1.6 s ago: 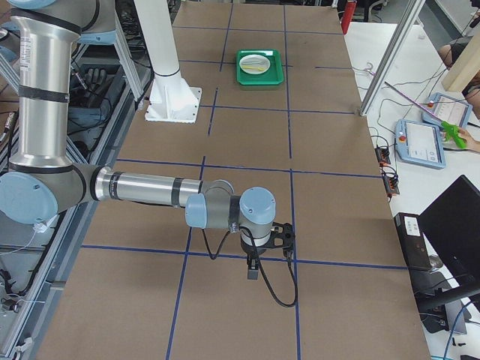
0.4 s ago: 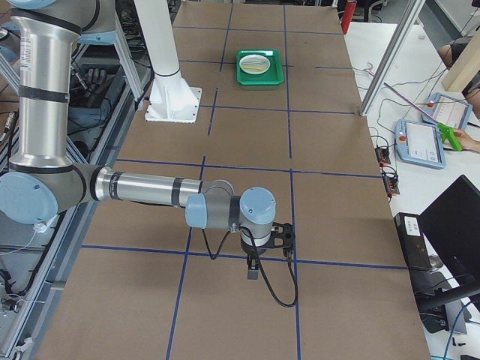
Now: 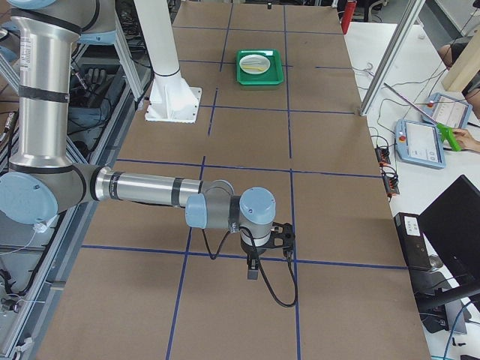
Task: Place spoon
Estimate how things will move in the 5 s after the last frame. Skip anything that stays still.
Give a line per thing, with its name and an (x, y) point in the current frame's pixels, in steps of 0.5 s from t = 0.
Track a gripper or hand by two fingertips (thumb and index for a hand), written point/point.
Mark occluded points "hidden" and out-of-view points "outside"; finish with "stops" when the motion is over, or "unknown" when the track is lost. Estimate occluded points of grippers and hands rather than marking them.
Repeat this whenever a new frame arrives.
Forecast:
yellow plastic spoon: (254, 68) (254, 68) (254, 68) (254, 68) (254, 68) (254, 68) (254, 68) (255, 66) (255, 63) (257, 56) (258, 63)
right gripper: (269, 9)/(269, 7) (267, 28)/(267, 27) (264, 46)/(264, 43) (260, 58)/(260, 55) (256, 69)/(256, 66) (255, 70)/(255, 67) (254, 70)/(254, 68) (255, 68)/(255, 66) (256, 64)/(256, 63) (257, 57)/(257, 56) (258, 64)/(258, 62)
human hand: (452, 130)/(444, 138) (453, 132)/(445, 139) (453, 133)/(446, 141) (454, 136)/(446, 142) (454, 139)/(446, 144) (454, 141)/(446, 147) (453, 143)/(446, 150) (453, 144)/(447, 151) (452, 143)/(447, 151) (454, 142)/(447, 148) (455, 141)/(447, 147)

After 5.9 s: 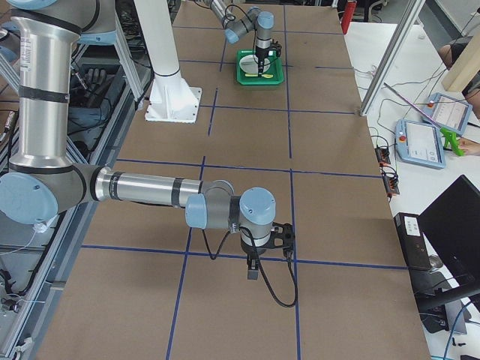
right gripper: (260, 76)/(260, 75) (260, 77)/(260, 75) (264, 67)/(264, 65) (272, 44)/(272, 42) (281, 21)/(281, 18) outside outside outside outside outside outside

